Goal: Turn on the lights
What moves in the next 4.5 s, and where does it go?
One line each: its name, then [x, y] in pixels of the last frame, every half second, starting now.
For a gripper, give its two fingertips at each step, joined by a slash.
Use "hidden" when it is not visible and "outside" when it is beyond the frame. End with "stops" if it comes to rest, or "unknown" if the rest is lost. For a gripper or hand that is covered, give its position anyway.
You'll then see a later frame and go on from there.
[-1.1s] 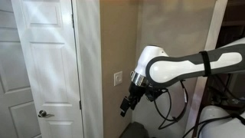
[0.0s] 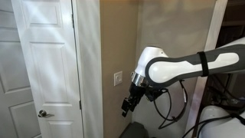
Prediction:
black robot gripper: [124, 116]/[132, 110] [124, 104]/[127, 103] [123, 94]/[124, 94] [121, 87]/[122, 87] [118, 80]/[119, 80] [117, 80]/[118, 79] [117, 79]/[118, 79] [116, 79]/[118, 79] [117, 80]/[118, 80] [121, 87]/[122, 87]

